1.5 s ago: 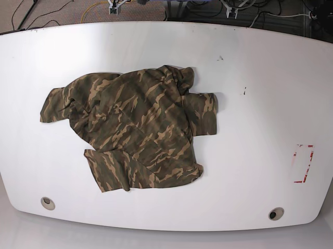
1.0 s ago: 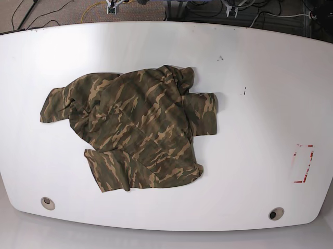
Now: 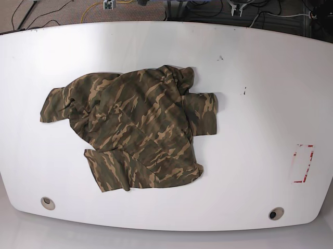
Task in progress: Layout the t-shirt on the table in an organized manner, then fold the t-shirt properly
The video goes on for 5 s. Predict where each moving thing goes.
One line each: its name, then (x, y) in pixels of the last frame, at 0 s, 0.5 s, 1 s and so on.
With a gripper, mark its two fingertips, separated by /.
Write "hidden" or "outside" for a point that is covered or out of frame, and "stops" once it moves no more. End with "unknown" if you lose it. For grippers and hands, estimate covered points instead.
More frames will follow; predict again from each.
robot's left gripper: (235, 1)/(231, 0) (240, 2)/(236, 1) (252, 1)/outside (257, 13)/(254, 12) (266, 22)/(263, 22) (268, 25)/(265, 24) (270, 32)/(267, 31) (277, 37)/(274, 36) (279, 46)/(275, 44) (278, 74)/(270, 72) (269, 102)/(263, 100)
robot's right gripper: outside outside outside outside (105, 2)/(103, 2) (101, 7)/(99, 7) (90, 14)/(88, 14) (93, 20)/(90, 21) (92, 25)/(89, 25) (90, 46)/(87, 47) (90, 61)/(87, 61)

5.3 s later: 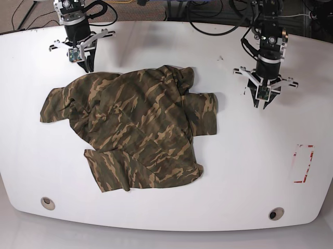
camouflage t-shirt: (136, 126) (136, 126) (136, 126) (136, 126) (136, 126) (137, 126) (139, 125) (142, 126) (143, 126) stops
robot's left gripper: (264, 110)/(258, 109) (265, 117)/(260, 116) (270, 117)/(258, 115) (264, 125)/(253, 123) (267, 121)/(256, 119) stops
robot's right gripper: (90, 73)/(88, 73) (91, 81)/(86, 81) (101, 87)/(80, 90) (100, 95)/(91, 96) (96, 105)/(81, 107) (96, 99)/(77, 104) (129, 85)/(111, 94) (136, 97)/(117, 107) (140, 98)/(122, 109) (143, 98)/(125, 109) (140, 109)/(121, 118)

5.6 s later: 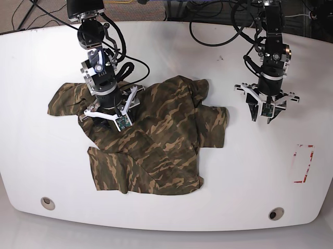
robot's left gripper: (268, 124)/(256, 122) (267, 124)/(256, 122) (267, 124)/(256, 122) (267, 123)/(255, 121) (264, 124)/(252, 122) (260, 126)/(248, 124) (276, 124)/(265, 122) (275, 124)/(263, 122) (269, 124)/(257, 121) stops
robot's right gripper: (130, 122)/(113, 130) (135, 135)/(122, 141) (160, 137)/(157, 140) (130, 138)/(129, 138) (118, 129)/(100, 133) (118, 131)/(101, 138) (118, 118)/(103, 125) (116, 123)/(100, 129) (89, 132)/(73, 134) (65, 126)/(51, 123) (53, 118)/(43, 113)

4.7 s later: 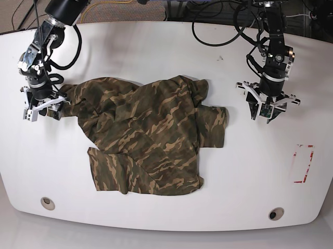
camouflage t-shirt: (145, 132) (145, 132) (145, 132) (145, 132) (145, 132) (146, 130) (149, 130) (152, 130) (152, 130) (153, 130) (155, 132)
robot's left gripper: (267, 124)/(255, 121) (267, 124)/(255, 121) (267, 124)/(255, 121) (267, 124)/(255, 121) (267, 124)/(255, 121) (264, 126)/(253, 123) (256, 126)/(245, 125) (253, 129)/(232, 128) (247, 126)/(227, 125) (231, 128)/(219, 127) (226, 132)/(225, 132)
robot's right gripper: (58, 119)/(46, 115) (51, 118)/(42, 112) (59, 117)/(49, 111) (65, 117)/(56, 111) (62, 113)/(60, 112) (66, 105)/(65, 104) (84, 96)/(83, 96) (94, 93)/(93, 93) stops

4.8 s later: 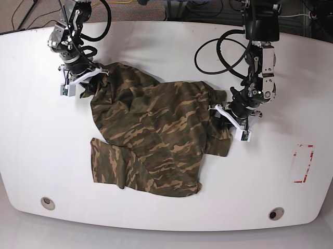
camouflage t-shirt: (153, 131) (158, 135) (164, 139) (170, 155) (176, 170) (189, 213) (188, 214) (180, 184) (180, 142) (192, 115) (201, 101)
robot's left gripper: (223, 130)/(223, 130) (240, 141)/(239, 141) (259, 158)/(258, 158) (285, 193)/(284, 193) (299, 232)/(298, 232) outside outside (304, 240)/(303, 240) (301, 151)/(300, 151) (304, 91)/(303, 91) (317, 65)/(316, 65)
robot's right gripper: (94, 94)/(93, 94) (92, 106)/(91, 106) (88, 124)/(87, 124) (74, 152)/(73, 152) (52, 191)/(51, 191) (25, 235)/(24, 235) (4, 241)/(3, 241) (19, 182)/(18, 182) (44, 117)/(43, 117) (57, 90)/(56, 89) (64, 79)/(63, 79)

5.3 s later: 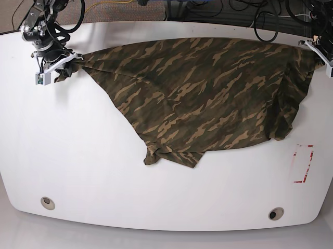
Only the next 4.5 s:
robot's left gripper: (318, 64)/(317, 64) (322, 68)/(321, 68) (324, 70)/(319, 69) (330, 71)/(314, 69) stops
robot's right gripper: (69, 77)/(68, 77) (72, 75)/(71, 75) (82, 66)/(71, 64) (84, 65)/(72, 63) (70, 66)/(59, 62) (68, 100)/(55, 97) (98, 129)/(86, 127) (122, 153)/(111, 151) (134, 164)/(124, 160) (149, 164)/(139, 160)

